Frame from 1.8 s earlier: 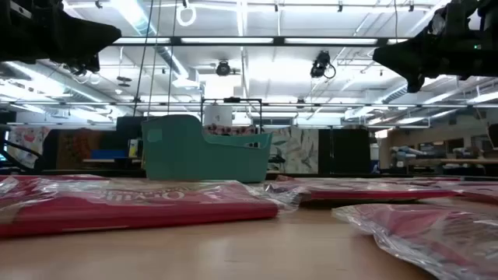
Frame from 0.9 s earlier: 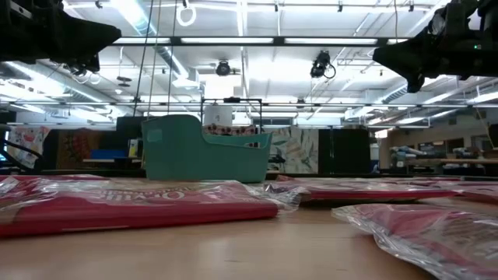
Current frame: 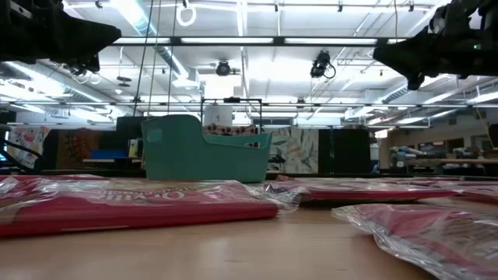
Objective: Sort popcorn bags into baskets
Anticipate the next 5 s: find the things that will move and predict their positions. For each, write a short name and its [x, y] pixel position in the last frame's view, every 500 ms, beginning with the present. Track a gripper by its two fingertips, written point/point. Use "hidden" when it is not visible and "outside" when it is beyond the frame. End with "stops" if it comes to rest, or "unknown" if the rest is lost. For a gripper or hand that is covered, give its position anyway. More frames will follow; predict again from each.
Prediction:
red popcorn bag: [331, 182] [331, 182] [331, 182] [331, 182] [331, 182] [331, 182] [331, 182] [331, 182] [330, 181] [322, 173] [297, 145]
robot's left gripper: [120, 32]/[118, 30] [115, 3]/outside [115, 3]/outside [118, 5]/[116, 2] outside stops
robot's right gripper: [373, 51]/[372, 55] [389, 12]/[388, 18] [384, 11]/[381, 18] [353, 87]/[354, 90] [378, 137]/[378, 135] [392, 159]/[385, 154] [363, 161]/[353, 152] [353, 193]/[341, 176] [346, 197]/[339, 185] [337, 180]/[336, 180] [301, 133]/[301, 133]

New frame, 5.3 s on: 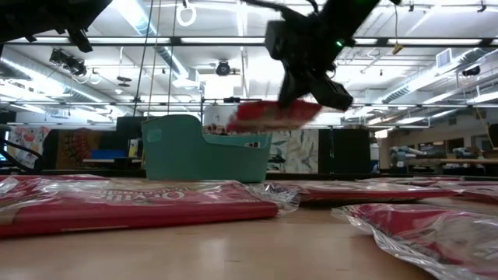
red popcorn bag: [274, 116] [230, 109] [221, 122] [219, 135] hidden hidden hidden hidden hidden hidden hidden
robot's right gripper: [278, 105]/[278, 105] [234, 97]/[234, 97] [229, 115]/[229, 114] [227, 127]/[224, 122] [237, 104]/[235, 97] [254, 98]/[250, 92] [285, 102]/[280, 96] [326, 128]/[319, 121] [382, 134]/[373, 127] [374, 133]/[353, 131] [393, 148]/[359, 137]

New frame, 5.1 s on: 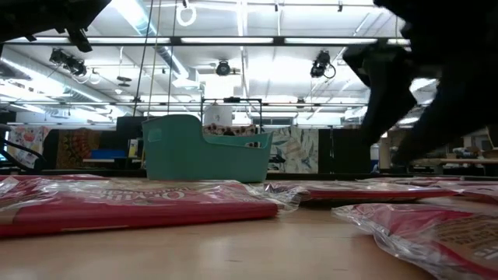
red popcorn bag: [366, 191] [366, 191] [366, 191] [344, 188] [314, 157] [278, 109] [242, 109] hidden hidden hidden hidden
robot's left gripper: outside outside outside outside outside outside outside outside outside outside [122, 7]/[121, 4]
robot's right gripper: [397, 165]/[362, 151] [388, 192]/[355, 171] [385, 205]/[356, 182] [364, 195]/[363, 194] [318, 156]/[317, 155] [282, 93]/[282, 93] [242, 107]/[242, 106] [235, 121]/[234, 117] [242, 128]/[239, 118] [234, 121]/[231, 114] [258, 127]/[251, 126]

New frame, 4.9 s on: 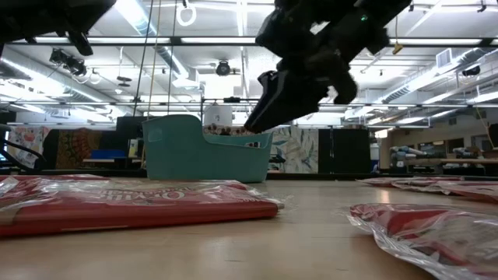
red popcorn bag: [131, 205] [131, 205] [131, 205] [131, 205] [138, 204] [175, 197] [232, 196] [241, 195] [252, 195] [258, 194] [272, 180]
robot's left gripper: outside outside [126, 46]/[124, 41] [146, 105]/[145, 100] [163, 164]/[160, 158] [195, 191]/[190, 199] [239, 170]/[244, 172] [207, 188]/[205, 190] [220, 196]/[222, 200] [223, 195]/[224, 199] [221, 126]/[220, 124]
robot's right gripper: [253, 131]/[247, 129] [268, 118]/[259, 117] [272, 117]/[264, 118] [303, 142]/[293, 138] [319, 154]/[309, 148] [323, 155]/[312, 150] [325, 130]/[308, 122] [289, 147]/[274, 136] [279, 184]/[259, 164] [280, 212]/[265, 189] [285, 179]/[282, 176]

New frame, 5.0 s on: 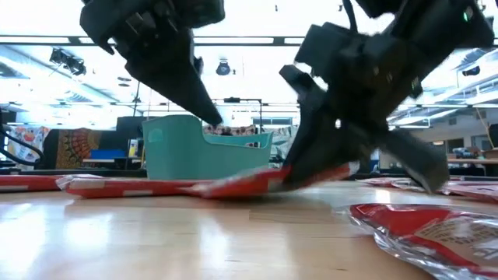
red popcorn bag: [272, 180] [269, 125] [249, 108] hidden hidden hidden hidden hidden hidden hidden hidden
red popcorn bag: [140, 187] [142, 187] [142, 187] [142, 187] [142, 187] [142, 187] [159, 187] [188, 190] [200, 191] stops
robot's left gripper: [221, 126]/[220, 124] [201, 103]/[199, 105] [174, 109]/[170, 108] [162, 88]/[157, 82] [149, 104]/[145, 97] [143, 117]/[142, 112] [142, 177]/[143, 181] [187, 189]/[189, 192] [198, 165]/[198, 163] [183, 188]/[184, 191] [189, 189]/[190, 192]
robot's right gripper: [285, 179]/[282, 176] [278, 120]/[277, 119] [254, 106]/[254, 105] [228, 124]/[227, 121] [215, 140]/[213, 134] [227, 121]/[224, 114] [230, 126]/[222, 118] [268, 175]/[254, 162] [265, 168]/[251, 154] [249, 193]/[237, 175] [247, 194]/[240, 185]

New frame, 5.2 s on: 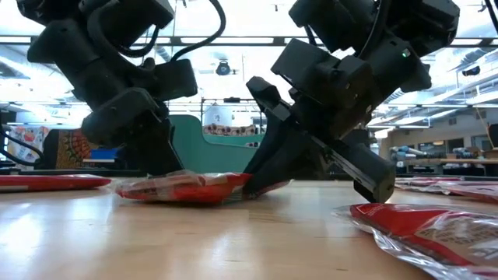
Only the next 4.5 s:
red popcorn bag: [202, 187] [211, 163] [220, 138] [226, 123] hidden hidden hidden hidden hidden hidden
red popcorn bag: [43, 183] [43, 183] [43, 183] [43, 183] [43, 183] [43, 183] [63, 184] [102, 187] [120, 187] [133, 188]
robot's left gripper: [189, 186]/[189, 188] [173, 132]/[172, 130] [151, 127]/[148, 122] [143, 127]/[139, 122] [114, 141]/[108, 139] [68, 137]/[64, 138] [48, 187]/[46, 190] [142, 180]/[144, 177] [168, 126]/[165, 122] [97, 174]/[92, 179]
robot's right gripper: [244, 188]/[243, 186] [258, 128]/[257, 127] [249, 95]/[248, 93] [219, 124]/[218, 122] [230, 136]/[228, 128] [236, 79]/[232, 72] [262, 67]/[252, 62] [284, 97]/[271, 89] [268, 84]/[256, 77] [219, 119]/[212, 109]

